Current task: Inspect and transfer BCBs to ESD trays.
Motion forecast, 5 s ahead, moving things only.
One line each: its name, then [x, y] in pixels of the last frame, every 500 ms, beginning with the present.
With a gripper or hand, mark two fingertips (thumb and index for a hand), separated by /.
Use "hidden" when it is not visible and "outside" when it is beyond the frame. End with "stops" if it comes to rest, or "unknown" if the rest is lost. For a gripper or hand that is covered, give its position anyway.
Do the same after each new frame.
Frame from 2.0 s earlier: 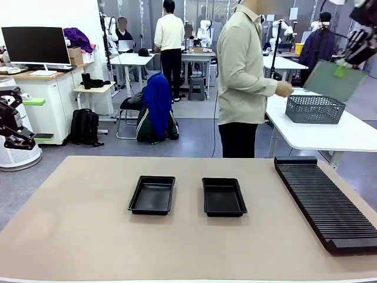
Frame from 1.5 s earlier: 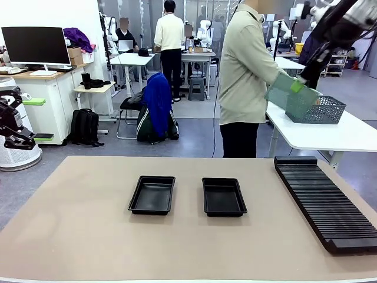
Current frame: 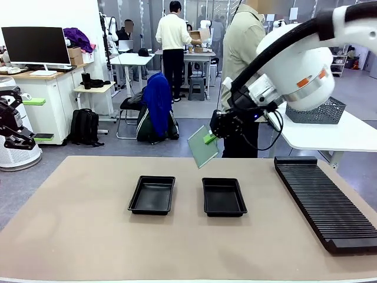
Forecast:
green circuit board: [203, 147] [186, 158] [168, 172] [158, 179] [151, 185] [147, 189] [148, 194] [149, 196] [150, 196] stops
robot's right gripper: [206, 142]/[206, 141] [186, 154]/[186, 154] [171, 166]/[170, 166] [160, 174]/[159, 173] [154, 180]/[154, 180] [153, 184]/[152, 183] [154, 189]/[154, 188] [154, 190]/[154, 190] [154, 191]/[154, 191] [155, 192]/[154, 191] [159, 195]/[151, 187]

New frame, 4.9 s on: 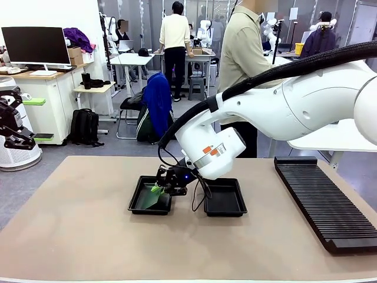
robot's left gripper: [44, 104]/[52, 136] [44, 104]/[52, 136] [44, 104]/[52, 136] [44, 104]/[52, 136] [44, 104]/[52, 136] [44, 104]/[52, 136] [44, 104]/[52, 136] [44, 104]/[52, 136] [45, 104]/[53, 136] [69, 95]/[67, 126] [93, 93]/[80, 119]
robot's right gripper: [158, 195]/[152, 188] [162, 195]/[149, 183] [170, 191]/[150, 177] [178, 183]/[155, 172] [183, 180]/[159, 171] [184, 179]/[159, 171] [184, 179]/[159, 171] [184, 179]/[159, 171] [184, 179]/[159, 171] [190, 174]/[165, 165] [202, 175]/[178, 162]

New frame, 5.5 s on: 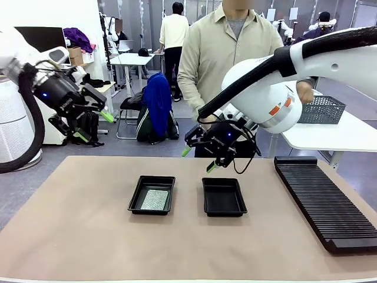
green circuit board: hidden [322, 135] [320, 181] [319, 184] stops
hand on the left: [214, 127]/[211, 131] [198, 140]/[195, 143] [194, 142]/[191, 145] [194, 143]/[191, 146] [193, 141]/[190, 144] [193, 143]/[190, 146] [190, 151]/[187, 154] [199, 154]/[196, 158] [214, 156]/[210, 159] outside outside
hand on the right: [300, 100]/[304, 104] [322, 125]/[324, 130] [322, 171]/[322, 175] [322, 174]/[322, 179] [324, 179]/[323, 183] [322, 160]/[336, 166] outside outside outside outside outside
robot's left gripper: [111, 121]/[90, 138] [124, 141]/[99, 150] [132, 150]/[106, 155] [136, 154]/[110, 157] [145, 162]/[120, 164] [146, 174]/[121, 175] [147, 182]/[123, 182] [145, 187]/[122, 186] [147, 190]/[123, 189] stops
robot's right gripper: [206, 170]/[184, 155] [210, 171]/[189, 154] [213, 172]/[193, 155] stops

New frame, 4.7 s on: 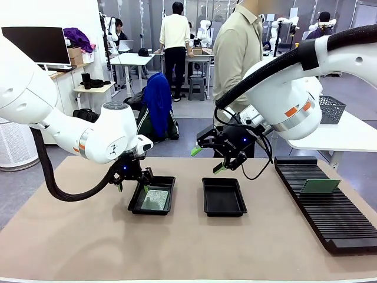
robot's left gripper: [145, 191]/[122, 190] [145, 191]/[122, 190] [144, 191]/[123, 190] [143, 192]/[126, 191] [142, 192]/[129, 192] [140, 192]/[131, 192] [138, 192]/[134, 192] [136, 192]/[136, 192] [138, 192]/[137, 192] [138, 192]/[137, 192] [134, 190]/[133, 190]

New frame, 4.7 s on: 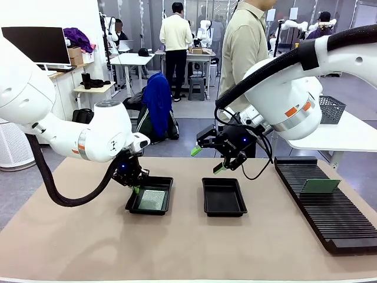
green circuit board: [152, 200] [148, 198] [141, 196] [123, 196] [101, 197] [80, 198] [75, 199] [75, 202] [77, 202] stops
black plastic tray: [150, 196] [146, 193] [139, 191] [120, 191] [99, 192] [77, 193] [72, 194] [72, 197] [74, 197] stops
robot's left gripper: [137, 191]/[136, 191] [133, 188]/[132, 188] [127, 186]/[127, 186] [109, 189]/[108, 189] [86, 188]/[85, 188] [66, 190]/[65, 191] [60, 191]/[60, 191] [60, 194]/[60, 194] [63, 193]/[62, 194] [66, 192]/[59, 194] [70, 191]/[55, 195]

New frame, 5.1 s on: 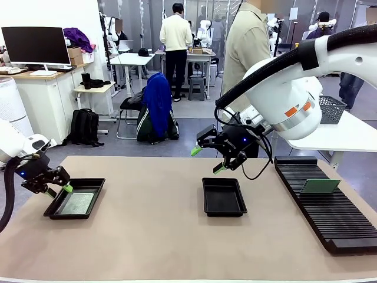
robot's left gripper: [71, 190]/[53, 195] [69, 187]/[48, 194] [65, 181]/[43, 188] [59, 174]/[35, 181] [56, 171]/[32, 177] stops
robot's right gripper: [213, 171]/[193, 154] [213, 171]/[193, 154] [213, 171]/[193, 154] [213, 171]/[193, 154] [213, 171]/[193, 154] [213, 171]/[193, 154] [213, 171]/[193, 154] [213, 171]/[193, 154] [219, 166]/[199, 149] [260, 151]/[237, 137] [309, 130]/[286, 122]

